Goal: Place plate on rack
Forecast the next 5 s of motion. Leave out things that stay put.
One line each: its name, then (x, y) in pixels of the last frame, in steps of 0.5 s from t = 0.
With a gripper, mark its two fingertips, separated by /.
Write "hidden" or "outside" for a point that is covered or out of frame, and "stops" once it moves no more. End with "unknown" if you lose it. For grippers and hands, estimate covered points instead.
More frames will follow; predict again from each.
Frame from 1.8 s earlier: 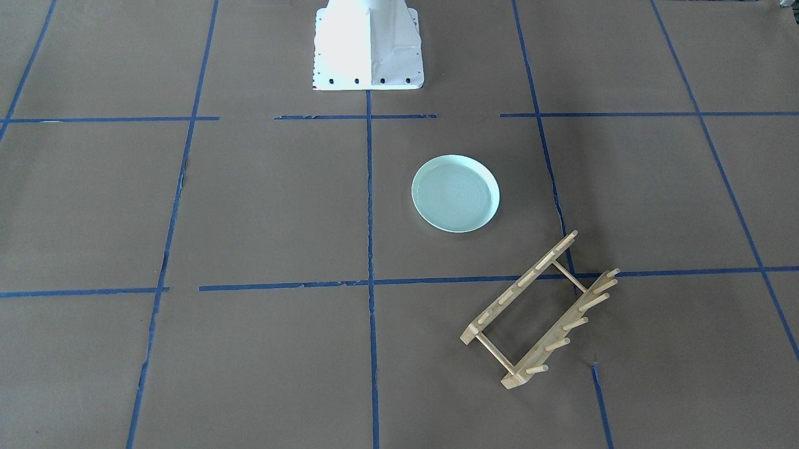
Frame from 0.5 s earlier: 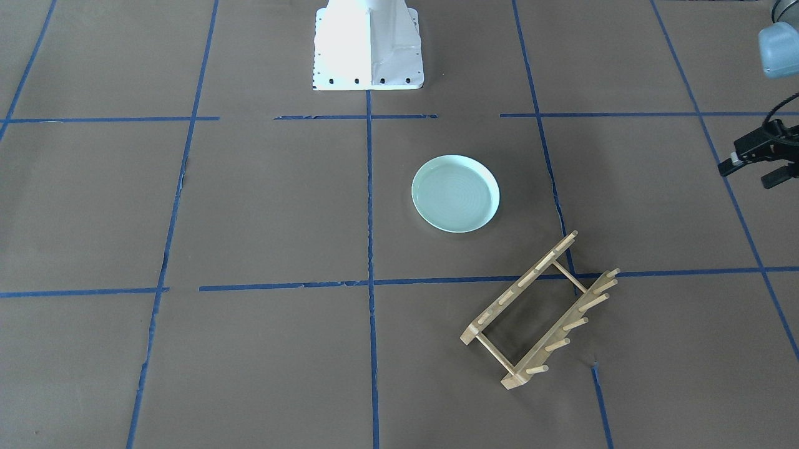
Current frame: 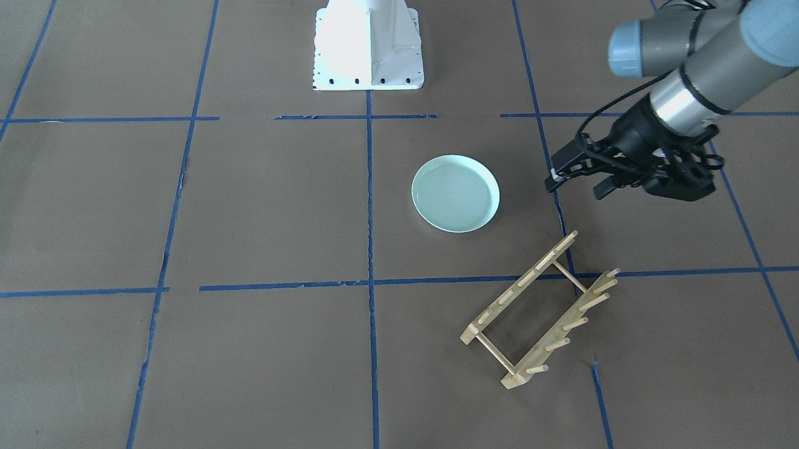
pale green plate: (456, 193) (456, 193) (456, 193) (456, 193) (455, 194) (450, 195) (446, 196) (450, 205) (459, 217) (467, 229) (517, 272)
robot's left gripper: (594, 196)/(549, 189) (482, 201)/(434, 207) (452, 204)/(410, 218) (447, 204)/(409, 218) (437, 209)/(408, 218) (424, 213)/(417, 215) (413, 210)/(412, 210) (376, 179)/(375, 179) (368, 172)/(367, 172) (461, 208)/(461, 207) (545, 262)/(545, 261)

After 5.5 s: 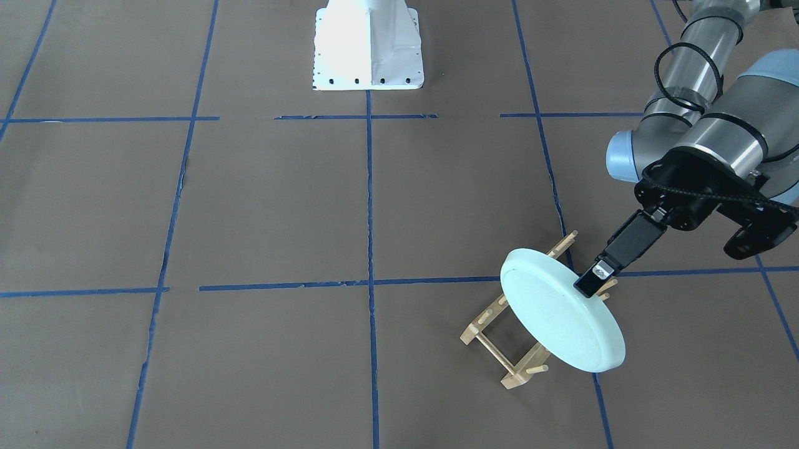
pale green plate: (563, 311) (555, 314) (547, 317) (542, 319) (537, 321) (533, 325) (529, 329) stops
robot's left gripper: (579, 295)/(579, 294) (577, 306)/(578, 306) (560, 308)/(560, 308) (547, 312)/(547, 312) (548, 313)/(548, 313) (550, 310)/(550, 310) (565, 280)/(551, 276) (656, 249)/(624, 241) (783, 227)/(733, 215) outside outside

